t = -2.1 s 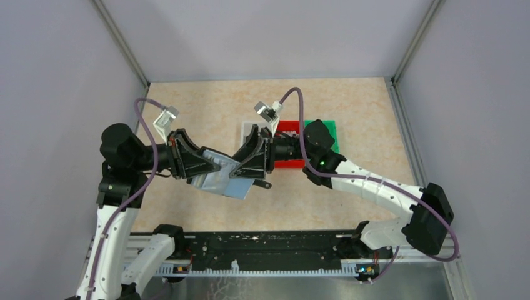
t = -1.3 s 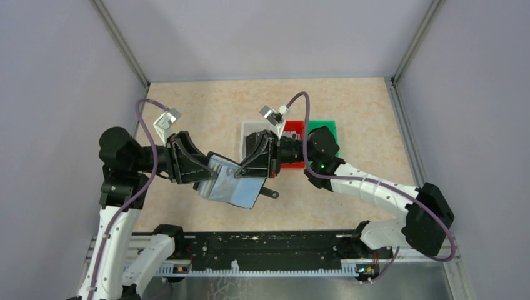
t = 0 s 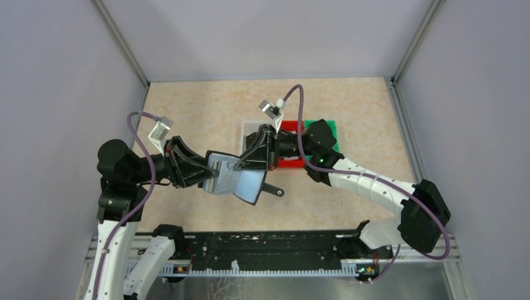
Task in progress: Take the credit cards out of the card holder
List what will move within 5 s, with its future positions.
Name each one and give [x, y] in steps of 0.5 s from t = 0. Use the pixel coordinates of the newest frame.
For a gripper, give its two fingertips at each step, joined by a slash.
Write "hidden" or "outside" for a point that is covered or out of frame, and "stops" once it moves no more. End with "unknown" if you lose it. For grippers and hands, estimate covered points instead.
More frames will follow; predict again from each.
card holder with pale blue sleeves: [235, 177] [235, 173] [234, 170] [232, 167] stops
robot's right gripper: [233, 167]/[233, 167] [232, 165]/[231, 163] [239, 166]/[238, 156] [237, 162]/[240, 154] [244, 165]/[246, 152] [244, 159]/[243, 141] [230, 170]/[230, 170] [229, 161]/[229, 161] [222, 165]/[222, 162] [242, 164]/[242, 163] [238, 164]/[238, 164]

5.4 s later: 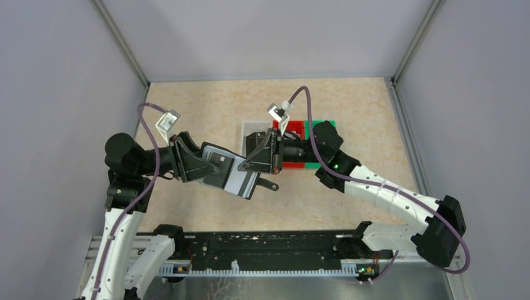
card holder with pale blue sleeves: [229, 170] [229, 172] [229, 172] [229, 168] [229, 162] [228, 161] [226, 160] stops
robot's left gripper: [222, 163]/[220, 170] [222, 164]/[222, 170] [223, 167]/[222, 170] [222, 168]/[221, 170] [223, 158]/[224, 159] [223, 157]/[223, 159] [223, 156]/[223, 158] [220, 151]/[221, 152] [222, 156]/[223, 157] stops
robot's right gripper: [238, 166]/[238, 166] [238, 166]/[238, 166] [243, 166]/[244, 165] [257, 147]/[260, 140] [243, 165]/[244, 159] [232, 167]/[233, 164] [229, 167]/[229, 166] [226, 158]/[226, 158] [224, 164]/[224, 164] [228, 166]/[228, 166] [224, 163]/[225, 163]

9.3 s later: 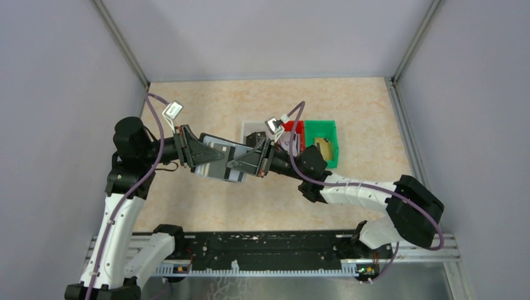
black credit card: [219, 161] [223, 163] [226, 163] [227, 163] [228, 164] [236, 165] [249, 158] [262, 151] [273, 145] [262, 143] [262, 143]
robot's right gripper: [227, 164]/[227, 164] [230, 165]/[230, 165] [232, 166]/[232, 166] [232, 166]/[231, 166] [228, 165]/[228, 165] [234, 165]/[234, 165] [266, 158]/[266, 158] [304, 139]/[304, 139] [271, 145]/[271, 145] [252, 139]/[252, 139] [247, 135]/[259, 135]

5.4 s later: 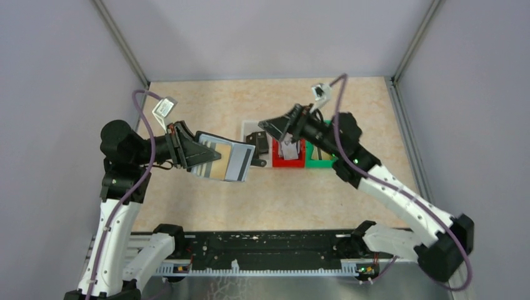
card holder with pale blue sleeves: [222, 157] [222, 151] [222, 146] [227, 158] [233, 175] [231, 181] [228, 184] [224, 181] [222, 177] [223, 175] [226, 176]
robot's left gripper: [220, 154]/[220, 156] [219, 143]/[219, 145] [218, 140]/[218, 142] [215, 133]/[220, 149] [221, 157]/[220, 172] [222, 162]/[222, 179] [221, 162]/[222, 182] [223, 181]/[223, 182] [224, 165]/[224, 165] [222, 155]/[222, 155] [224, 155]/[224, 161]
robot's right gripper: [259, 123]/[272, 121] [255, 163]/[256, 157] [240, 159]/[237, 155] [239, 150]/[239, 150] [241, 180]/[241, 180] [237, 181]/[237, 181] [235, 184]/[235, 184] [226, 187]/[227, 185] [243, 174]/[247, 161] [233, 164]/[234, 159] [228, 173]/[228, 173]

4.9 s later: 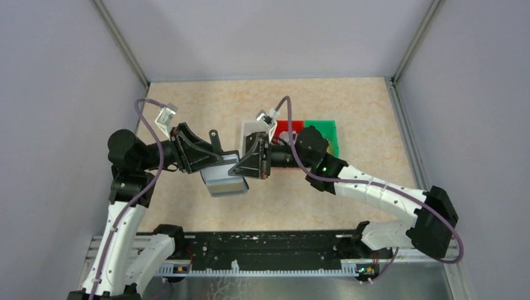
card holder with pale blue sleeves: [224, 173] [228, 179] [229, 182] [231, 179] [232, 174] [232, 169] [230, 164] [228, 160] [228, 157] stops
robot's left gripper: [223, 151]/[223, 158] [223, 172]/[222, 174] [221, 182]/[221, 183] [223, 172]/[223, 173] [223, 172]/[222, 175] [223, 174]/[223, 176] [225, 165]/[225, 165] [225, 155]/[225, 155] [225, 154]/[225, 154] stops
robot's right gripper: [229, 171]/[229, 171] [230, 177]/[230, 177] [227, 180]/[227, 180] [233, 170]/[233, 170] [231, 168]/[231, 168] [231, 172]/[231, 172] [237, 150]/[241, 145] [242, 160]/[244, 157] [232, 164]/[233, 162] stops

